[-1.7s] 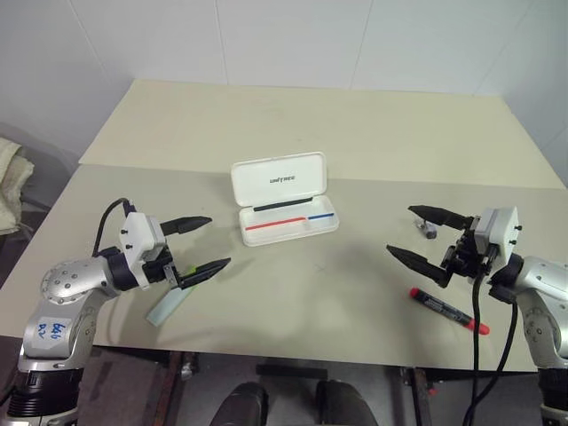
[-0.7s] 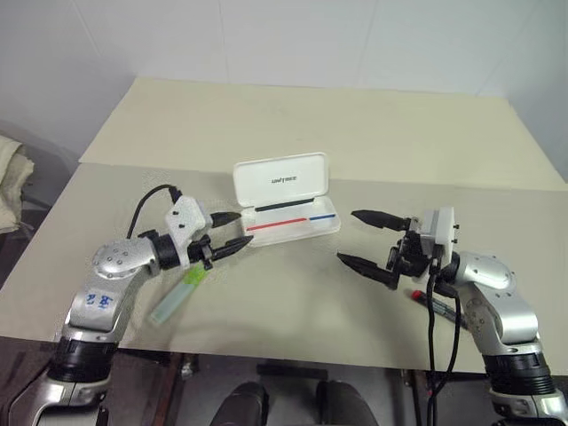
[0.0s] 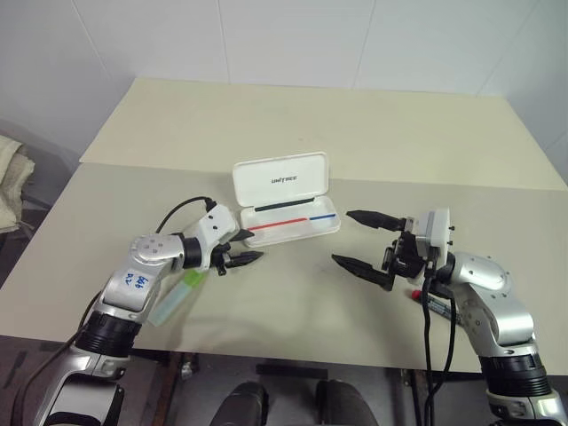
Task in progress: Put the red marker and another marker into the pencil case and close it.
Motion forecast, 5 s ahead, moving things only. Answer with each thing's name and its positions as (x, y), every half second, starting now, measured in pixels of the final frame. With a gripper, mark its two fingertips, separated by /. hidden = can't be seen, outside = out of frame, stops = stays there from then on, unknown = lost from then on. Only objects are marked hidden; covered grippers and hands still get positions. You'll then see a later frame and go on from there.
white pencil case: (285, 199) (284, 198) (283, 198) (287, 201) (317, 226) (327, 234) (331, 236) (329, 236) (324, 235) stops
red and black marker: (450, 311) (450, 311) (450, 311) (452, 313) (454, 315) (454, 315) (454, 315) (454, 315) (454, 315) (449, 308) (425, 281)
left gripper: (255, 234)/(264, 253) (260, 235)/(267, 249) (266, 235)/(271, 246) (272, 239)/(276, 247) (288, 263)/(291, 271) (302, 272)/(302, 287) (315, 272)/(313, 297) (320, 262)/(317, 297) (293, 251)/(290, 293) (268, 245)/(267, 286) (249, 241)/(250, 280)
right gripper: (346, 213)/(331, 255) (346, 206)/(331, 250) (345, 200)/(330, 245) (346, 195)/(331, 241) (370, 208)/(358, 254) (377, 212)/(365, 258) (375, 215)/(363, 259) (387, 229)/(374, 269) (445, 270)/(425, 301) (442, 287)/(431, 304) (419, 274)/(415, 284)

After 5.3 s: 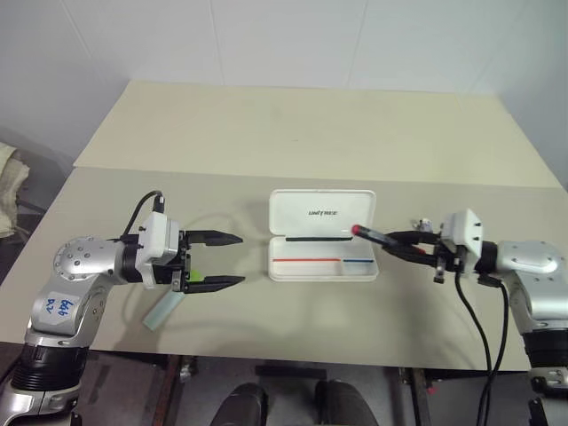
red and black marker: (390, 242) (339, 244) (323, 238) (321, 250) stops
translucent marker with green cap: (172, 300) (171, 301) (168, 304) (168, 303) (170, 301) (171, 297) (172, 294) (183, 274) (231, 252) (279, 266) (296, 268)
left gripper: (243, 241)/(246, 279) (236, 240)/(240, 277) (233, 241)/(240, 279) (229, 244)/(237, 281) (177, 272)/(199, 298) (171, 282)/(189, 299) (164, 292)/(180, 301) (175, 274)/(190, 283) (223, 248)/(232, 265) (271, 260)/(274, 279) (289, 260)/(292, 278)
right gripper: (384, 235)/(381, 247) (336, 237)/(333, 251) (316, 231)/(316, 244) (307, 216)/(309, 258) (342, 193)/(340, 235) (346, 207)/(348, 253) (349, 221)/(357, 270) (349, 222)/(357, 272) (356, 226)/(362, 273) (379, 242)/(380, 290) (387, 246)/(384, 294)

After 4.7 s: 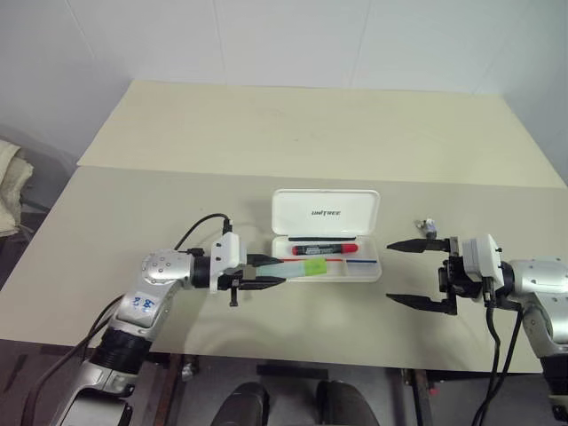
translucent marker with green cap: (291, 269) (299, 267) (306, 265) (311, 270) stops
small grey eraser: (428, 229) (428, 229) (428, 229) (428, 229) (428, 229) (428, 229) (425, 227) (420, 224) (403, 232) (370, 253) (358, 261)
left gripper: (284, 262)/(287, 280) (292, 258)/(295, 276) (300, 255)/(303, 273) (310, 246)/(313, 276) (319, 233)/(322, 273) (300, 230)/(303, 272) (290, 226)/(295, 269) (284, 221)/(290, 265) (281, 222)/(288, 267) (283, 231)/(290, 277) (285, 231)/(291, 276)
right gripper: (386, 247)/(385, 295) (387, 246)/(383, 294) (388, 245)/(381, 293) (389, 244)/(379, 291) (391, 227)/(373, 266) (429, 210)/(396, 227) (431, 210)/(403, 218) (422, 213)/(405, 217) (400, 225)/(391, 230) (362, 246)/(358, 258) (350, 252)/(346, 266)

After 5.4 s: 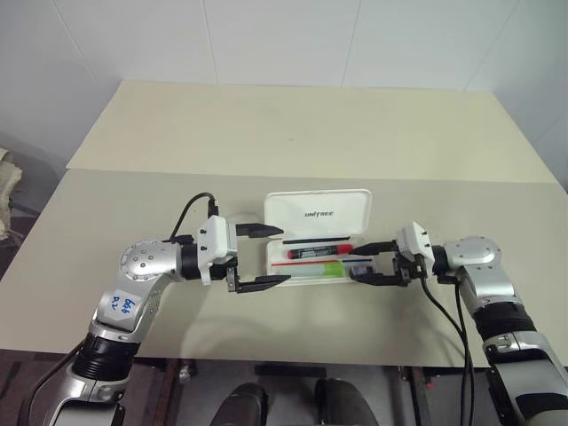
white pencil case: (323, 237) (323, 237) (323, 237) (323, 237) (323, 237) (324, 243) (327, 254) (332, 261) stops
translucent marker with green cap: (311, 271) (311, 271) (311, 271) (311, 271) (311, 271) (312, 271) (316, 273) (321, 277) hidden hidden hidden
small grey eraser: (361, 271) (363, 271) (365, 272) (365, 272) (365, 272) (365, 272) (367, 269) (371, 264) hidden hidden hidden
left gripper: (284, 231)/(291, 276) (268, 233)/(276, 274) (248, 231)/(256, 264) (229, 208)/(233, 220) (241, 199)/(244, 203) (272, 204)/(274, 208) (293, 228)/(294, 232) (319, 258)/(320, 262) (338, 273)/(339, 277) (325, 268)/(326, 272) (287, 241)/(288, 245)
right gripper: (348, 253)/(351, 277) (366, 237)/(366, 277) (384, 227)/(383, 272) (393, 223)/(390, 266) (394, 222)/(390, 264) (387, 221)/(383, 264) (390, 217)/(386, 261) (406, 215)/(403, 258) (399, 221)/(395, 265) (392, 227)/(388, 270) (382, 233)/(380, 275)

